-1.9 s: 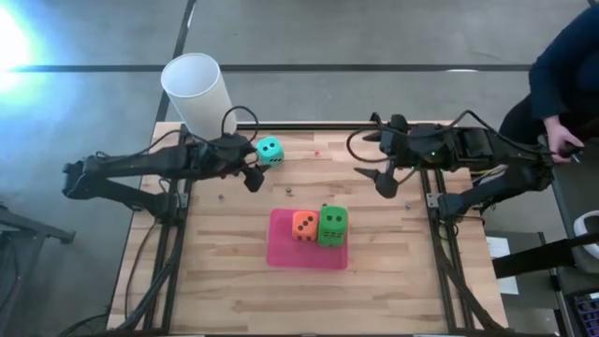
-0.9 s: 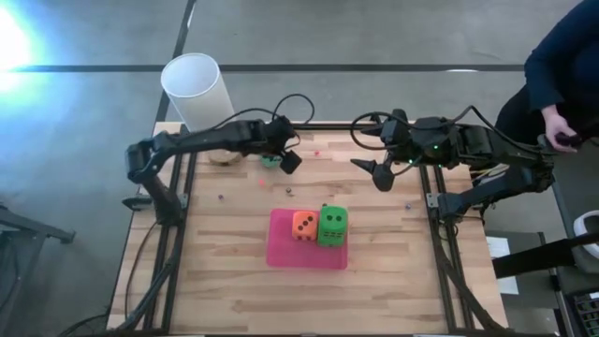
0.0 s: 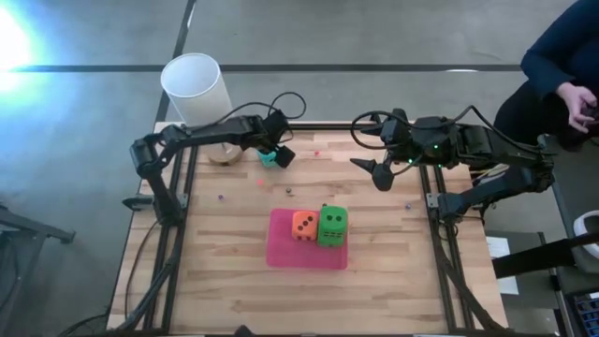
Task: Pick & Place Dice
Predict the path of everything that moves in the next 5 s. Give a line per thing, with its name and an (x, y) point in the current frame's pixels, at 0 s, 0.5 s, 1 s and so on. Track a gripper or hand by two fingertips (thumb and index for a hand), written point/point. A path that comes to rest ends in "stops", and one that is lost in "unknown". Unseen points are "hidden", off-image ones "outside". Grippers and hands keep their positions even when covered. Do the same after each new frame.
large turquoise die: (270, 154) (276, 160) (279, 166) stops
human hand: (595, 103)/(592, 119) (595, 90)/(592, 110) (595, 81)/(588, 96) (595, 70)/(586, 81) (595, 61)/(587, 72) (587, 61)/(580, 73) (570, 65)/(564, 76) (563, 71)/(557, 81) (565, 78)/(558, 88) (566, 85)/(559, 95) (563, 85)/(556, 94)
robot's left gripper: (271, 144)/(283, 154) (277, 156)/(288, 165) (287, 165)/(297, 176) (279, 154)/(291, 164) (275, 153)/(285, 163) (272, 156)/(282, 167) (274, 158)/(284, 169) (273, 159)/(282, 170) (269, 153)/(280, 170) (271, 151)/(281, 169) (274, 151)/(284, 169)

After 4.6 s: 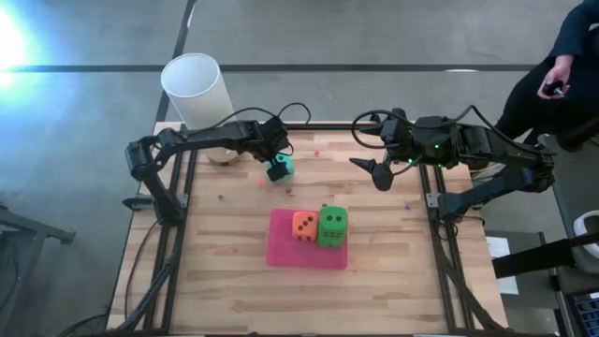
human hand: (566, 87)/(560, 96) (562, 84)/(555, 93) (558, 80)/(549, 90) (556, 81)/(548, 91) (555, 84)/(546, 93) (555, 87)/(546, 95) (556, 90)/(548, 97) (563, 91)/(555, 99) (549, 82)/(543, 90) (549, 82)/(543, 90) (562, 78)/(554, 88)

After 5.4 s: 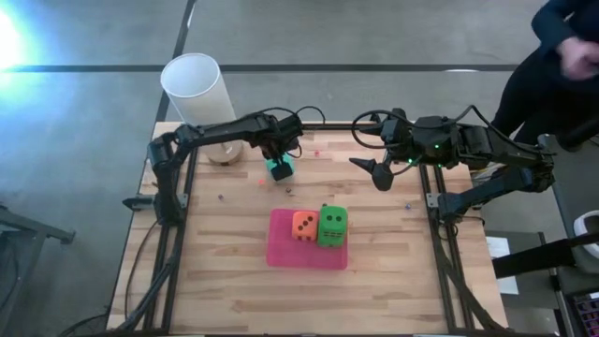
large turquoise die: (279, 167) (279, 167) (279, 168) (280, 168) (280, 168) (280, 168) (280, 169) (280, 169) (280, 169) (281, 170) (289, 190)
human hand: (595, 60)/(588, 75) outside outside outside outside outside outside outside (597, 127)/(587, 149) (597, 136)/(588, 158) (597, 159)/(595, 179)
robot's left gripper: (274, 151)/(282, 171) (277, 153)/(286, 172) (276, 153)/(284, 172) (276, 155)/(284, 174) (277, 153)/(285, 172) (276, 154)/(284, 173) (276, 156)/(284, 175) (277, 156)/(285, 175) (276, 155)/(283, 172) (275, 152)/(281, 172) (283, 174)/(285, 197)

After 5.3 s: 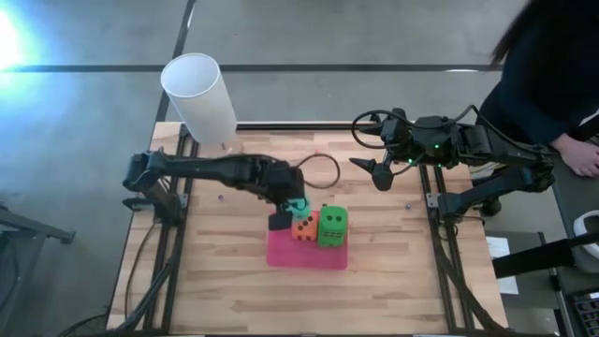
large turquoise die: (297, 206) (300, 212) (291, 218) (280, 221) (282, 220) (284, 220) (287, 220) (292, 220) stops
robot's left gripper: (291, 189)/(293, 213) (298, 197)/(299, 222) (298, 198)/(299, 224) (298, 198)/(299, 224) (273, 194)/(275, 220) (269, 191)/(272, 216) (274, 192)/(279, 217) (282, 193)/(286, 218) stops

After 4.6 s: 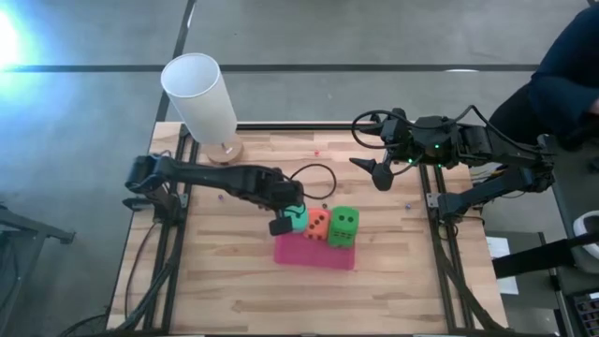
large turquoise die: (295, 218) (295, 218) (296, 218) (297, 217) (299, 218) (299, 219) (299, 221) (299, 221) (299, 222) (298, 227) (298, 231)
robot's left gripper: (284, 193)/(289, 217) (281, 196)/(283, 220) (282, 196)/(284, 220) (282, 192)/(285, 217) (293, 192)/(295, 216) (301, 190)/(303, 215) (288, 187)/(292, 211) (284, 198)/(288, 222) (287, 208)/(290, 231) (288, 218)/(289, 240) (288, 230)/(288, 248)

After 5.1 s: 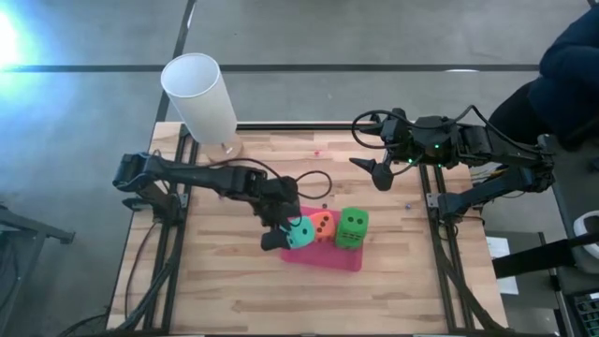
robot's left gripper: (289, 230)/(289, 249) (287, 235)/(286, 253) (289, 225)/(291, 244) (295, 207)/(299, 227) (296, 204)/(299, 224) (295, 210)/(298, 229) (296, 217)/(297, 234) (296, 221)/(296, 237) (294, 239)/(291, 255) stops

